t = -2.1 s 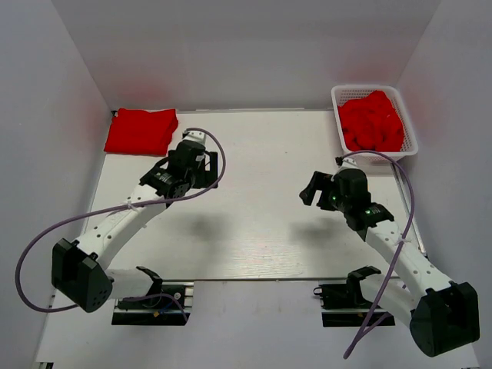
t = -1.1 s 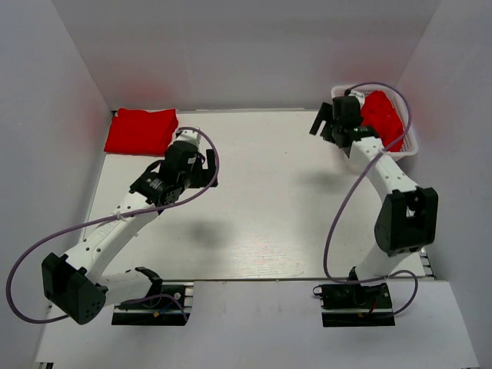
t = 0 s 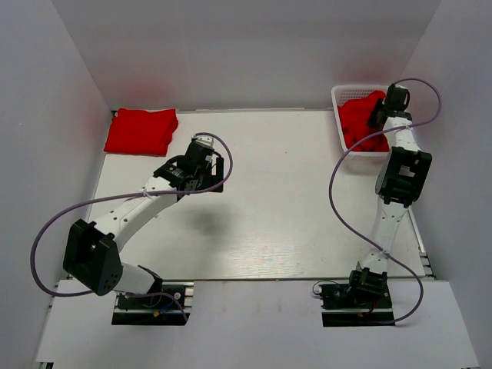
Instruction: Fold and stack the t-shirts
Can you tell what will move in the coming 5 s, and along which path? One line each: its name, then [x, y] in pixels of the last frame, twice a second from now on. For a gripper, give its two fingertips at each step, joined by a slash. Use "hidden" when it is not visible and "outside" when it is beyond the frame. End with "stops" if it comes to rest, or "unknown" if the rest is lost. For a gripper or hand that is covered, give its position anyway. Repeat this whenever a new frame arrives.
red t-shirt: [371, 123] [372, 120] [382, 99] [388, 79] [374, 66] [338, 65] [276, 135] [265, 184] stops
robot's left gripper: [193, 183]/[218, 185] [193, 180]/[219, 182] [192, 179]/[218, 180] [191, 176]/[217, 177] [190, 176]/[216, 176] [186, 174]/[213, 173] [171, 180]/[198, 172] [172, 184]/[199, 177] [180, 187]/[207, 183] [202, 198]/[227, 198] [216, 210]/[238, 212]
robot's right gripper: [371, 123]/[380, 126] [381, 119]/[381, 119] [419, 59]/[419, 59] [423, 48]/[423, 48] outside outside [281, 126]/[281, 126] [283, 162]/[301, 161] [308, 165]/[332, 167] [294, 187]/[314, 186] [277, 210]/[296, 208]

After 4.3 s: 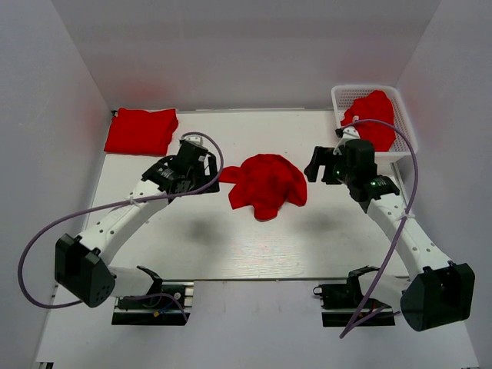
red t-shirt: [265, 184] [265, 184] [265, 184] [265, 184] [264, 184] [263, 184] [267, 180] [277, 171] [285, 136] [266, 132] [282, 183]
robot's left gripper: [189, 189]/[215, 187] [212, 206]/[235, 207] [220, 206]/[240, 208] [234, 199]/[234, 199] [232, 202]/[232, 202] [230, 197]/[230, 197] [219, 167]/[219, 167] [190, 115]/[190, 115] [121, 72]/[121, 72] [30, 56]/[30, 56] [99, 59]/[99, 59]
robot's right gripper: [305, 170]/[328, 171] [283, 206]/[302, 204] [275, 207]/[294, 206] [274, 207]/[292, 207] [274, 204]/[285, 204] [279, 201]/[279, 201] [304, 178]/[304, 178] [347, 130]/[347, 130] [416, 67]/[416, 67] outside [463, 20]/[463, 20]

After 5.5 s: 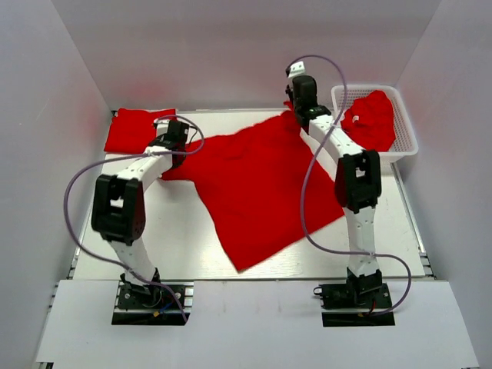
red t-shirt: [258, 184] [255, 177] [254, 175] [254, 175] [267, 177] [275, 178] stops
robot's left gripper: [160, 167]/[166, 166] [161, 153]/[185, 147] [186, 137]/[208, 136] [189, 158]/[210, 157] [220, 207]/[239, 206] [213, 189]/[236, 190] [220, 224]/[244, 232] [223, 246]/[246, 253] [222, 247]/[240, 251] [225, 244]/[225, 244] [223, 208]/[223, 208]
robot's right gripper: [301, 100]/[308, 97] [286, 95]/[310, 87] [271, 181]/[291, 176] [279, 192]/[300, 191] [296, 161]/[317, 163] [300, 149]/[321, 148] [300, 167]/[323, 167] [317, 164]/[341, 170] [322, 164]/[346, 170] [326, 165]/[351, 171] [336, 181]/[360, 190]

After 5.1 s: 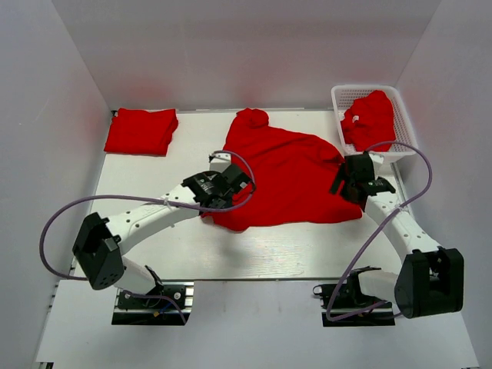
red t-shirt: [278, 176] [278, 176] [278, 176] [278, 176] [279, 169] [280, 148] [276, 136] [251, 155] [257, 189] [259, 209] [258, 200]
robot's left gripper: [221, 203]/[221, 203] [215, 201]/[215, 201] [214, 201]/[214, 201] [214, 201]/[214, 201] [213, 197]/[213, 197] [189, 126]/[189, 126] [109, 74]/[109, 74] outside [154, 57]/[154, 57] [183, 107]/[183, 107] [192, 106]/[192, 106]
robot's right gripper: [338, 191]/[362, 200] [342, 207]/[363, 219] [350, 209]/[369, 222] [354, 208]/[365, 217] [358, 209]/[358, 209] [387, 128]/[387, 128] [449, 58]/[449, 58] outside [389, 105]/[389, 105] [340, 145]/[340, 145] [336, 129]/[336, 129]

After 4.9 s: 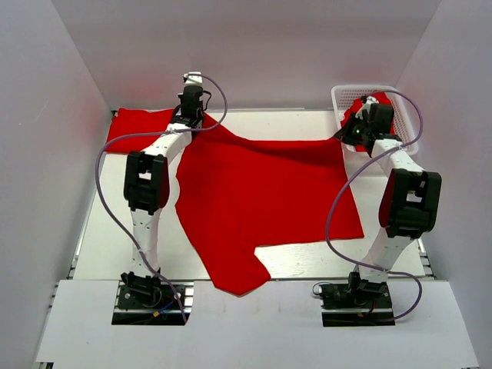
red t-shirt: [258, 200] [258, 200] [258, 207] [258, 209] [258, 211] [258, 212] [258, 212] [258, 212] [258, 212] [254, 207] [248, 200]
robot's left gripper: [191, 107]/[191, 107] [186, 116]/[186, 116] [187, 159]/[187, 159] [190, 177]/[190, 177] [191, 203]/[191, 203] [194, 213]/[194, 213] [181, 221]/[203, 213] [180, 194]/[204, 187] [193, 182]/[214, 177] [189, 168]/[209, 163] [184, 155]/[205, 154]
robot's right gripper: [335, 135]/[335, 135] [340, 129]/[340, 129] [344, 136]/[344, 136] [346, 141]/[346, 141] [346, 148]/[346, 148] [345, 160]/[345, 160] [345, 162]/[349, 163] [336, 156]/[358, 161] [304, 165]/[323, 166] [300, 166]/[319, 168] [299, 162]/[318, 164]

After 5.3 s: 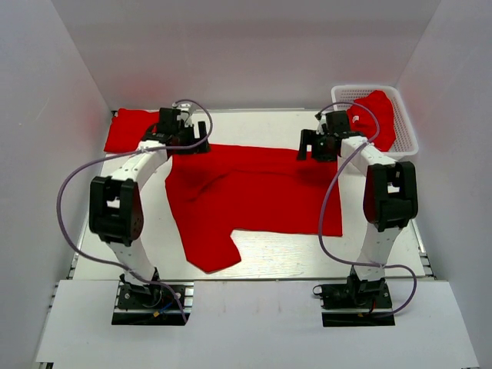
robot's left gripper: [189, 151]/[210, 150] [209, 186]/[225, 184] [206, 187]/[223, 184] [186, 168]/[207, 165] [186, 232]/[210, 230] [190, 269]/[213, 269] [197, 267]/[214, 269] [203, 265]/[203, 265] [200, 257]/[200, 257] [202, 256]/[202, 256] [213, 239]/[213, 239]
robot's right gripper: [298, 159]/[317, 160] [300, 163]/[320, 165] [303, 164]/[323, 166] [315, 161]/[337, 166] [326, 192]/[349, 202] [333, 201]/[356, 212] [333, 204]/[355, 214] [330, 211]/[352, 222] [323, 222]/[342, 233] [328, 221]/[331, 223] [330, 223]/[330, 223]

